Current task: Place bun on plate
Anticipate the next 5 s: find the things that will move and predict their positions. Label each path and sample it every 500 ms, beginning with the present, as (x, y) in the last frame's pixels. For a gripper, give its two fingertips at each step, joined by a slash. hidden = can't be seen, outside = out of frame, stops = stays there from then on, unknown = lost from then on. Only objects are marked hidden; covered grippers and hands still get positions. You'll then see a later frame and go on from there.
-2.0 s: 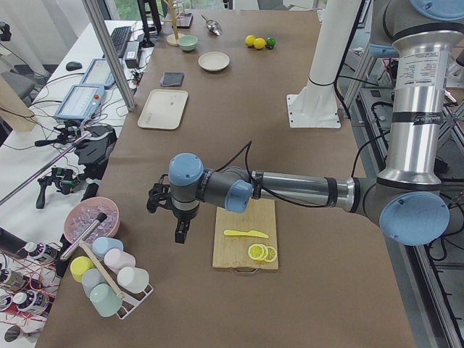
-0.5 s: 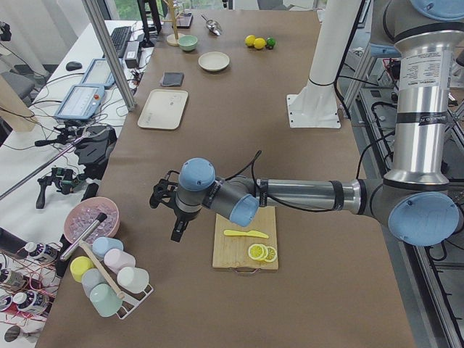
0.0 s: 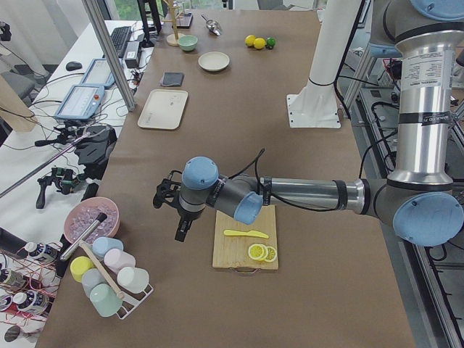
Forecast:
round cream plate: (214, 62) (214, 62) (214, 62) (214, 62) (214, 62) (214, 62) (214, 62) (215, 62) (213, 61) (207, 58) (212, 77)
robot's right gripper: (225, 8)/(226, 2) (223, 7)/(223, 1) (217, 14)/(217, 8) (210, 27)/(210, 22) (209, 40)/(208, 35) (211, 49)/(210, 44) (213, 54)/(213, 49) (215, 57)/(214, 54) (212, 52)/(212, 52) (208, 51)/(208, 51) (214, 68)/(214, 68)

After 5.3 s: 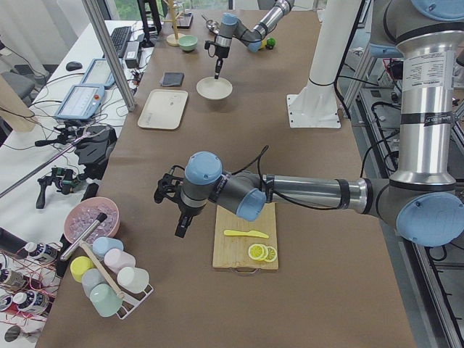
round cream plate: (215, 88) (218, 97) (222, 106) (223, 110) stops
robot's left gripper: (181, 232)/(191, 209) (181, 234)/(191, 211) (181, 234)/(191, 211) (187, 213)/(192, 190) (212, 190)/(211, 169) (229, 191)/(227, 171) (237, 199)/(234, 181) (243, 203)/(241, 185) (245, 203)/(243, 189) (244, 201)/(243, 192) (242, 198)/(241, 192)
robot's right gripper: (215, 79)/(215, 79) (219, 93)/(220, 93) (224, 98)/(224, 97) (218, 91)/(219, 87) (208, 76)/(211, 72) (204, 71)/(208, 67) stops

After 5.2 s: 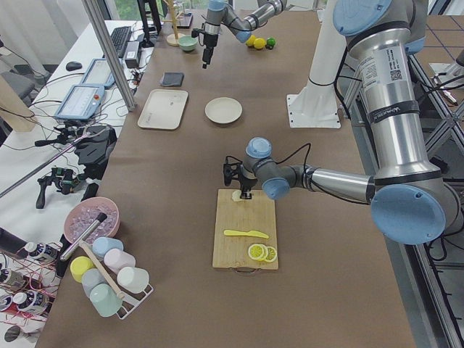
pale bun: (240, 196) (225, 169) (211, 143) (215, 125) (223, 108) (226, 104) (227, 107) (228, 111) stops
robot's left gripper: (241, 196)/(240, 191) (230, 185)/(230, 180) (212, 148)/(212, 144) (219, 107)/(219, 104) (227, 103)/(227, 100) (228, 108)/(228, 105) (229, 112)/(229, 109) (230, 112)/(230, 109) (229, 112)/(229, 108) (226, 112)/(227, 101) (204, 117)/(207, 104)
robot's right gripper: (204, 69)/(207, 65) (205, 69)/(208, 65) (206, 68)/(209, 65) (206, 69)/(209, 65) (203, 61)/(207, 58) (203, 41)/(206, 37) (209, 28)/(211, 23) (214, 21)/(215, 15) (212, 15)/(214, 8) stops

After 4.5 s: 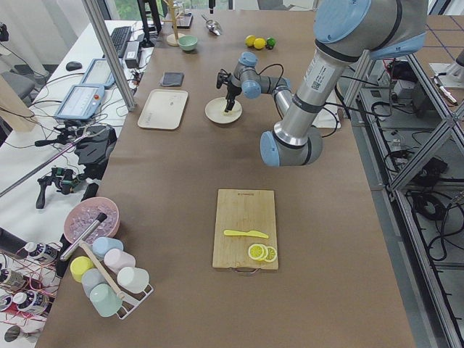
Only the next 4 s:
robot's left gripper: (226, 112)/(227, 101) (204, 117)/(207, 104) (182, 144)/(184, 129) (174, 194)/(180, 175) (184, 239)/(192, 215) (200, 257)/(207, 231) stops
robot's right gripper: (212, 14)/(214, 8) (212, 14)/(214, 8) (212, 14)/(214, 8) (212, 14)/(214, 8) (213, 15)/(215, 8) (220, 12)/(221, 6) (223, 6)/(225, 1) stops

